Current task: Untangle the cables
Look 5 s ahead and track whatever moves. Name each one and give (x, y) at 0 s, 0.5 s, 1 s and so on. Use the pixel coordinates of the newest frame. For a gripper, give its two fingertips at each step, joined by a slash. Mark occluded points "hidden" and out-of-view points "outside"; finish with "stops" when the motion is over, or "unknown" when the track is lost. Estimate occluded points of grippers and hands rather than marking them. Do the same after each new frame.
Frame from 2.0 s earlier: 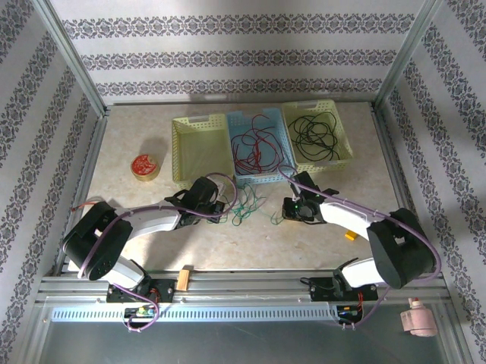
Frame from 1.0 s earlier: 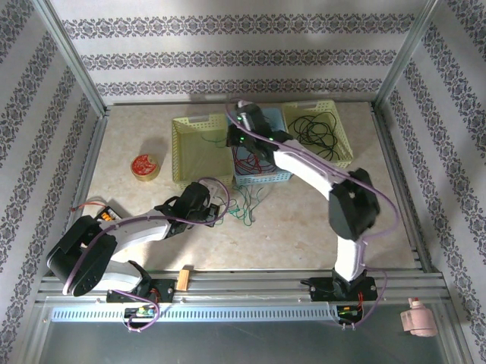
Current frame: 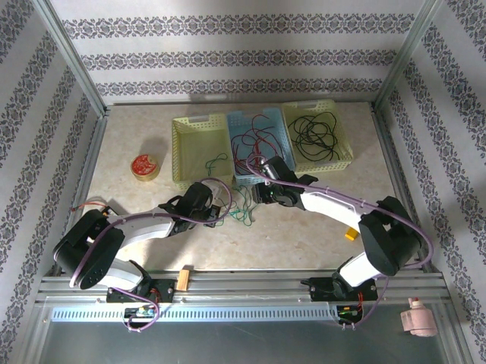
green cable: (245, 204) (261, 205) (278, 206) (303, 202) (292, 192) (232, 150) (199, 154) (194, 158) stops
green cable: (243, 203) (248, 203) (254, 203) (255, 202) (254, 202) (254, 202) (254, 202) (254, 202) (253, 204) (253, 204) (278, 188)
robot's right gripper: (256, 194)/(267, 192) (256, 198)/(256, 198) (291, 197)/(291, 197) (330, 197)/(331, 197) (323, 198)/(324, 198) (253, 133)/(253, 133) (216, 136)/(227, 136) (260, 178)/(272, 177) (261, 209)/(272, 206) (265, 208)/(265, 208) (307, 206)/(307, 206)

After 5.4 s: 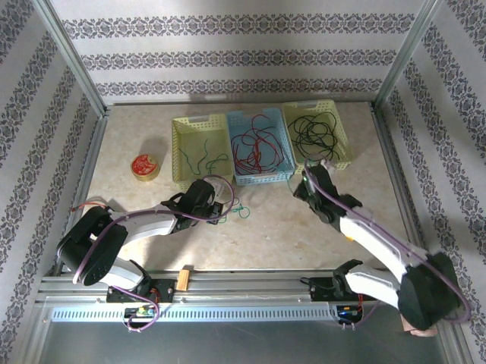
green cable: (298, 175) (229, 145) (207, 152) stops
green cable: (235, 210) (233, 210) (233, 210) (233, 210) (233, 209) (246, 205) (258, 201) (260, 199) (259, 199) (256, 179) (253, 154)
green cable: (222, 204) (221, 205) (221, 206) (222, 205) (222, 204) (225, 203) (227, 202) (228, 200) (226, 199) (216, 195) (205, 190)
robot's left gripper: (219, 208)/(219, 208) (217, 208)/(218, 208) (217, 207)/(217, 207) (217, 208)/(217, 208) (218, 208)/(219, 208) (217, 203)/(217, 203) (227, 199)/(228, 199) (216, 204)/(226, 207) (211, 209)/(221, 211) (215, 211)/(215, 211) (207, 208)/(207, 208)
robot's right gripper: (306, 186)/(306, 186) (228, 146)/(230, 146) (232, 157)/(242, 157) (248, 207)/(258, 204) (246, 215)/(247, 215) (286, 205)/(286, 205) (298, 201)/(298, 201) (297, 202)/(297, 202) (297, 201)/(297, 201) (301, 196)/(301, 196) (280, 164)/(280, 164)

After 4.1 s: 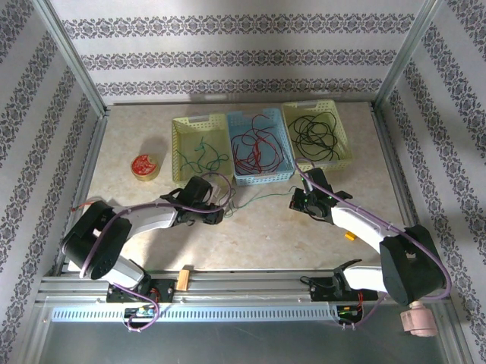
green cable: (259, 199) (255, 174) (252, 149) (235, 141) (209, 146) stops
green cable: (226, 199) (214, 194) (203, 189) (199, 187) (200, 187) (207, 190) (210, 187) (222, 176) (205, 144) (205, 146) (204, 149)
robot's left gripper: (211, 213)/(220, 215) (213, 209)/(213, 209) (204, 206)/(204, 206) (186, 199)/(186, 199) (196, 202)/(196, 202) (209, 195)/(210, 195) (207, 192)/(207, 192) (207, 184)/(207, 184) (194, 153)/(194, 153) (184, 159)/(184, 159) (176, 159)/(194, 142)
robot's right gripper: (297, 201)/(297, 201) (299, 193)/(299, 193) (277, 158)/(277, 158) (239, 131)/(239, 131) (220, 146)/(231, 145) (213, 194)/(221, 191) (231, 185)/(231, 185) (260, 169)/(264, 169) (282, 156)/(295, 159) (293, 161)/(307, 165) (293, 162)/(307, 166)

